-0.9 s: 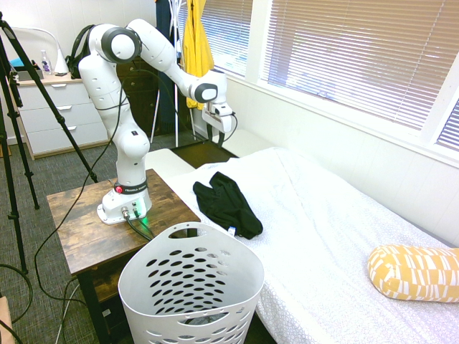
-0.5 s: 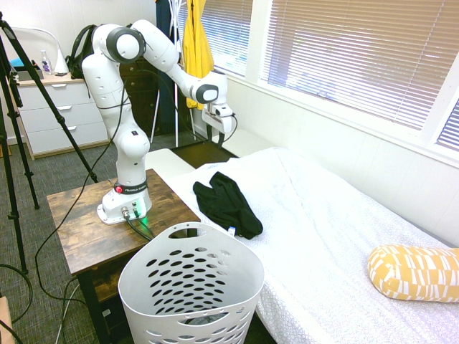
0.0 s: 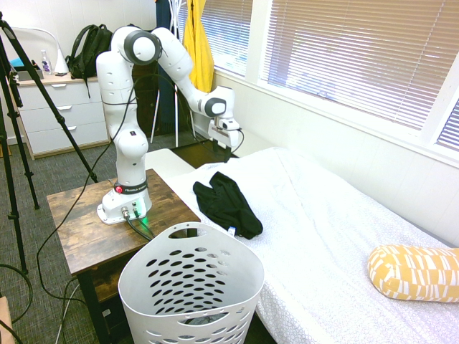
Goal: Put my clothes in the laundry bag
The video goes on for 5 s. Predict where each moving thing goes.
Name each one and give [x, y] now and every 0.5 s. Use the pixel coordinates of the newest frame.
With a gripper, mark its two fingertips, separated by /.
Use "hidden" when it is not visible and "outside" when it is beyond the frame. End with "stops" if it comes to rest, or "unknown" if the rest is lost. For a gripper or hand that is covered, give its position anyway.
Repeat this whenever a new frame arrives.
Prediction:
black garment: [227, 205] [227, 205] [227, 205] [227, 205] [227, 205] [227, 205] [227, 205] [227, 205] [235, 196] [244, 185] [253, 174]
gripper: [228, 163]/[219, 158] [240, 193]/[231, 186] [243, 212]/[235, 204] [242, 219]/[235, 211] [237, 223]/[231, 214] [237, 223]/[231, 214] [235, 222]/[232, 216] [234, 220]/[233, 218] [232, 207]/[232, 207] [244, 170]/[244, 170] [256, 122]/[256, 122]

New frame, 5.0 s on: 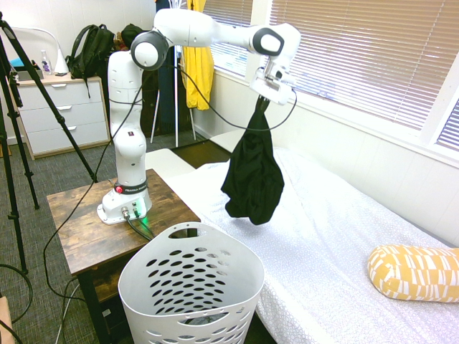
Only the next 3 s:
black garment: [253, 174] [235, 189] [217, 204] [202, 226] [197, 262] [197, 294] [197, 325]
gripper: [256, 122]/[256, 122] [250, 84]/[250, 84] [226, 118]/[226, 118] [202, 169]/[202, 169] [172, 228]/[172, 228] [182, 246]/[181, 243] [229, 211]/[224, 203]

